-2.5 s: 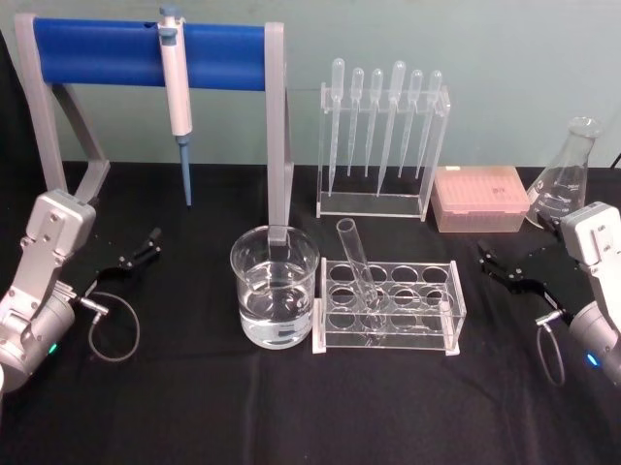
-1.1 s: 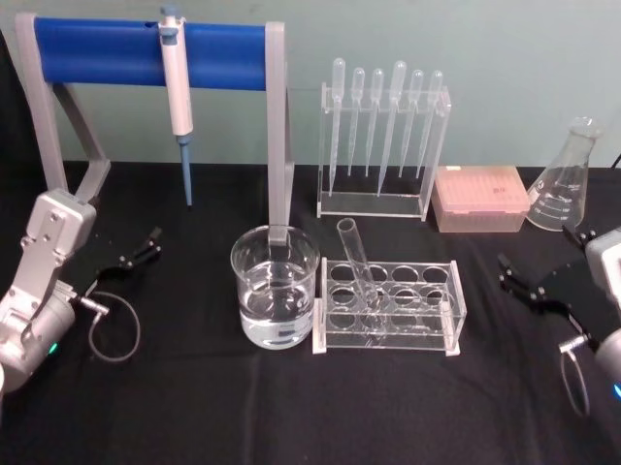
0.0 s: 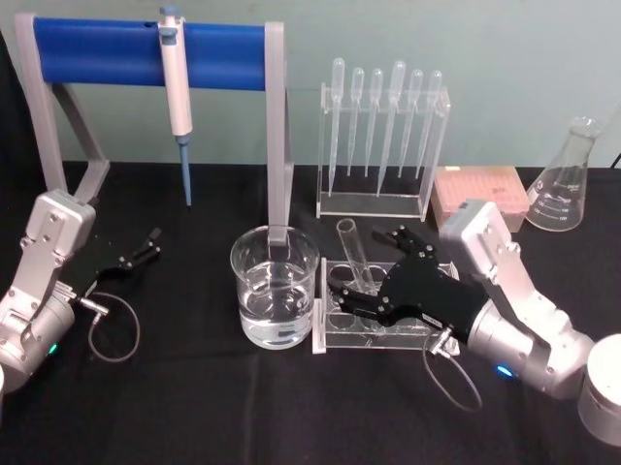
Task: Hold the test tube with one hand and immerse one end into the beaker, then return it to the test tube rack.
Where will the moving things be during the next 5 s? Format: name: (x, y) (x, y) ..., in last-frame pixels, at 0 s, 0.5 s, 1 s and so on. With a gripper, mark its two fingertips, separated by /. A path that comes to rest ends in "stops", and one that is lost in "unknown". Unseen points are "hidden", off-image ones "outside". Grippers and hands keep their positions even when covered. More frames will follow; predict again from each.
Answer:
glass test tube: (361, 279) (361, 279) (366, 266) (385, 213) (392, 195) stops
robot's right gripper: (335, 289)/(377, 237) (338, 272)/(362, 242) (350, 257)/(360, 245) (371, 196)/(384, 185) (381, 178)/(394, 169) stops

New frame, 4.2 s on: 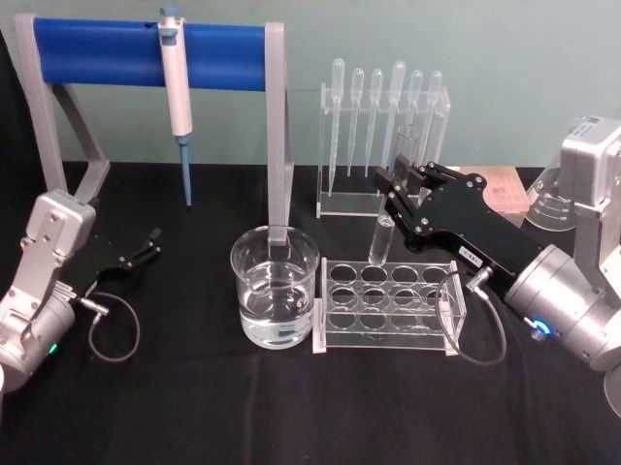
glass test tube: (392, 195) (392, 195) (392, 195) (392, 195) (392, 195) (353, 174) (301, 181) (280, 223) (277, 242) stops
robot's right gripper: (380, 179)/(393, 169) (380, 180)/(393, 169) (380, 179)/(393, 170) (380, 179)/(393, 169) (380, 180)/(393, 170) (355, 161)/(368, 150) (281, 155)/(293, 144) (264, 210)/(275, 200) (262, 233)/(272, 223) stops

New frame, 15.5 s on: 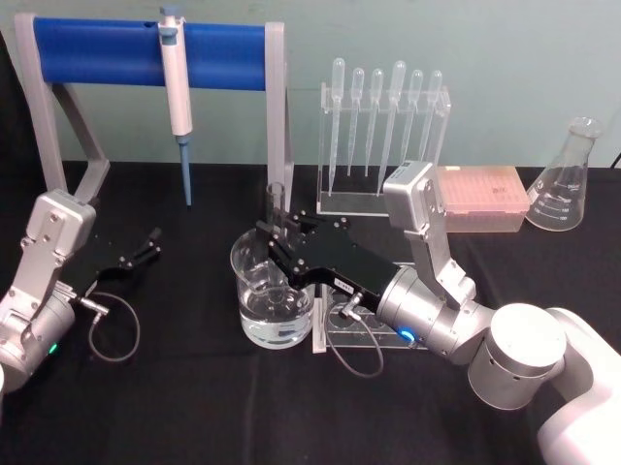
glass test tube: (277, 244) (279, 235) (285, 184) (364, 167) (370, 195) (376, 224) (378, 243) (378, 255) (378, 267) stops
robot's right gripper: (262, 232)/(273, 221) (265, 222)/(276, 212) (269, 169)/(281, 158) (349, 149)/(362, 138) (369, 197)/(381, 187) (363, 215)/(375, 205) (369, 230)/(381, 221) (369, 248)/(381, 239) (359, 263)/(384, 242) (439, 277)/(493, 245) (497, 273)/(557, 254)

